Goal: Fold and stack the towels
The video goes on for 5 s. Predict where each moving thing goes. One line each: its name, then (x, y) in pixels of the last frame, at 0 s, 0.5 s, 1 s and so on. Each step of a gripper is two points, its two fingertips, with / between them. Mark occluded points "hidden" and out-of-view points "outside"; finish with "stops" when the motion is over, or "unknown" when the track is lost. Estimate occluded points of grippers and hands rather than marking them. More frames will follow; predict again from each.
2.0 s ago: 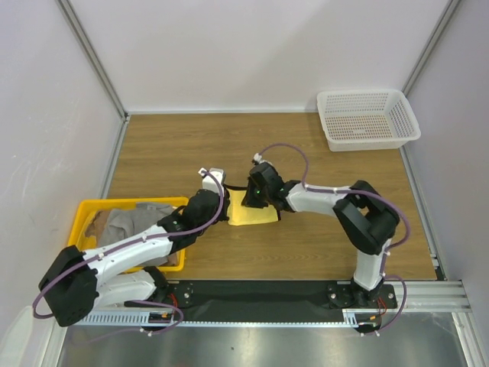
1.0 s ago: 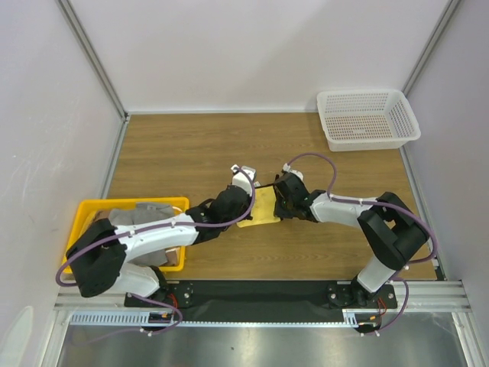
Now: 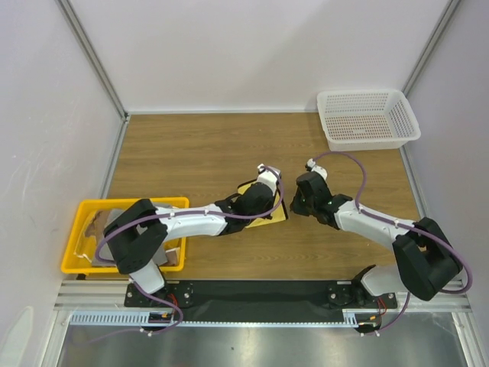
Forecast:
yellow towel with black trim: (264, 203) (265, 204) (265, 204) (265, 204) (265, 205) (265, 205) (266, 206) (266, 206) (266, 205) (263, 205) (271, 193)
robot's left gripper: (272, 203)/(272, 203) (277, 208)/(277, 208) (280, 210)/(280, 210) (266, 196)/(288, 203) (242, 189)/(259, 187) (246, 192)/(261, 189) (245, 185)/(264, 184) (234, 189)/(255, 188) (230, 208)/(249, 206) (225, 205)/(245, 203) (215, 201)/(235, 198)
robot's right gripper: (291, 206)/(291, 206) (289, 216)/(289, 216) (288, 216)/(288, 216) (294, 209)/(294, 209) (277, 206)/(277, 206) (284, 216)/(284, 216) (283, 213)/(284, 213) (281, 194)/(298, 198) (277, 200)/(289, 202) (278, 201)/(278, 201) (282, 178)/(282, 178)

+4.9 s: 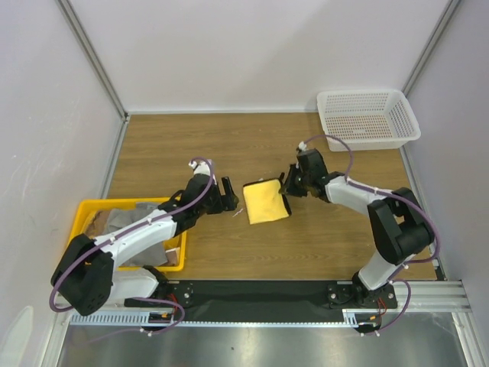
yellow towel with black trim: (267, 201) (286, 161) (296, 123) (315, 111) (341, 114) (346, 118) (345, 121) (344, 125) stops
robot's left gripper: (217, 202)/(237, 199) (211, 199)/(231, 196) (208, 195)/(229, 191) (209, 192)/(230, 188) (211, 188)/(232, 185) (213, 187)/(233, 184) (213, 187)/(234, 184) (218, 184)/(238, 181) (218, 184)/(238, 181) (205, 177)/(227, 175) (200, 176)/(222, 173)
robot's right gripper: (281, 191)/(281, 191) (293, 147)/(293, 147) (305, 110)/(305, 110) (323, 95)/(323, 95) (355, 96)/(355, 96) (351, 105)/(351, 105) (348, 110)/(348, 110) (351, 118)/(351, 118) (346, 113)/(364, 114) (345, 105)/(361, 108) (345, 127)/(354, 128)

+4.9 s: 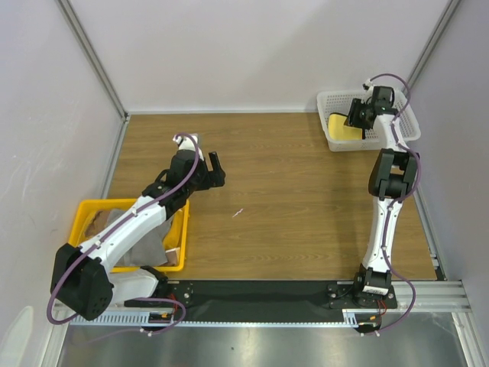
gray towel: (134, 236) (134, 236) (134, 236) (134, 236) (134, 236) (134, 236) (134, 236) (137, 233) (149, 217) (190, 177) (241, 158)
robot's left gripper: (201, 177)/(223, 174) (198, 176)/(221, 172) (191, 174)/(215, 170) (163, 160)/(190, 151) (136, 186)/(158, 169) (138, 232)/(154, 210) (141, 241)/(154, 221) (148, 233)/(149, 233) (151, 186)/(151, 186) (208, 121)/(208, 121) (259, 102)/(259, 102)
robot's right gripper: (345, 124)/(354, 125) (343, 130)/(353, 129) (340, 118)/(356, 116) (354, 80)/(383, 80) (337, 147)/(360, 152) (316, 181)/(336, 188) (317, 174)/(336, 183) (316, 173)/(335, 181) (313, 165)/(331, 174) (325, 149)/(344, 159) (330, 150)/(350, 160)

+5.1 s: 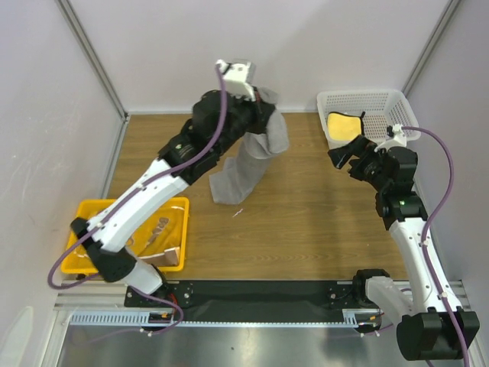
gray towel: (251, 154) (301, 155) (281, 177) (253, 189) (247, 189) (245, 190) (246, 190) (244, 189) (242, 189) stops
robot's left gripper: (275, 105)/(275, 105) (306, 105)/(306, 105) (250, 145)/(250, 145) (198, 172)/(198, 172) (186, 175)/(187, 175) (172, 182)/(194, 170) (174, 191)/(197, 182) (205, 188)/(228, 189) (228, 189)/(249, 196) (225, 195)/(246, 200) (219, 198)/(241, 202)
robot's right gripper: (330, 151)/(350, 160) (337, 154)/(359, 160) (325, 160)/(346, 163) (312, 178)/(328, 185) (299, 179)/(310, 184) (296, 177)/(304, 180) (312, 186)/(312, 186) (339, 192)/(342, 193) (297, 186)/(309, 192) (282, 180)/(294, 187) (281, 189)/(281, 189)

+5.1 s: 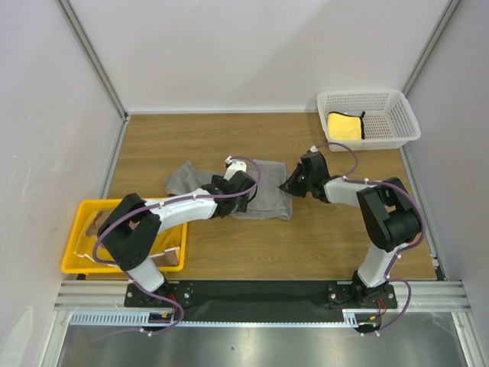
gray towel: (238, 189) (296, 169) (307, 177) (306, 183) (305, 185) (304, 186) (304, 186) (304, 186) (305, 185) (302, 185) (298, 185)
robot's left gripper: (218, 198)/(238, 202) (217, 193)/(236, 195) (244, 172)/(263, 176) (254, 197)/(270, 206) (285, 206)/(300, 218) (301, 202)/(316, 214) (308, 200)/(322, 211) (320, 212)/(331, 224) (327, 213)/(329, 216) (317, 199)/(317, 199) (306, 192)/(306, 192)
robot's right gripper: (282, 187)/(282, 187) (332, 150)/(332, 150) (335, 170)/(335, 170) (333, 189)/(333, 189) (329, 191)/(329, 191) (328, 195)/(328, 195) (328, 194)/(328, 194) (328, 194)/(328, 194) (328, 192)/(328, 192) (324, 190)/(340, 203) (324, 193)/(336, 205)

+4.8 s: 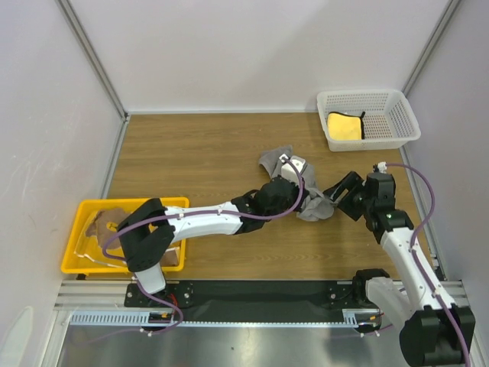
gray towel: (298, 185) (298, 185) (298, 185) (292, 184) (278, 180) (277, 178) (293, 184) (308, 197) (309, 198) (309, 198) (301, 196)
robot's left gripper: (308, 191)/(308, 191) (308, 192)/(308, 192) (308, 190)/(308, 190) (242, 146)/(242, 146) (206, 155)/(206, 155) (192, 143)/(192, 143) (100, 88)/(100, 88) (221, 171)/(230, 172) (241, 216)/(262, 215) (245, 227)/(260, 224) (248, 215)/(248, 215)
robot's right gripper: (325, 192)/(338, 204) (318, 196)/(328, 207) (320, 209)/(320, 209) (332, 200)/(332, 200) (331, 183)/(331, 183) (339, 162)/(339, 162) (355, 146)/(355, 146) (357, 180)/(357, 180) (362, 186)/(362, 186) (360, 187)/(360, 187) (359, 184)/(359, 184)

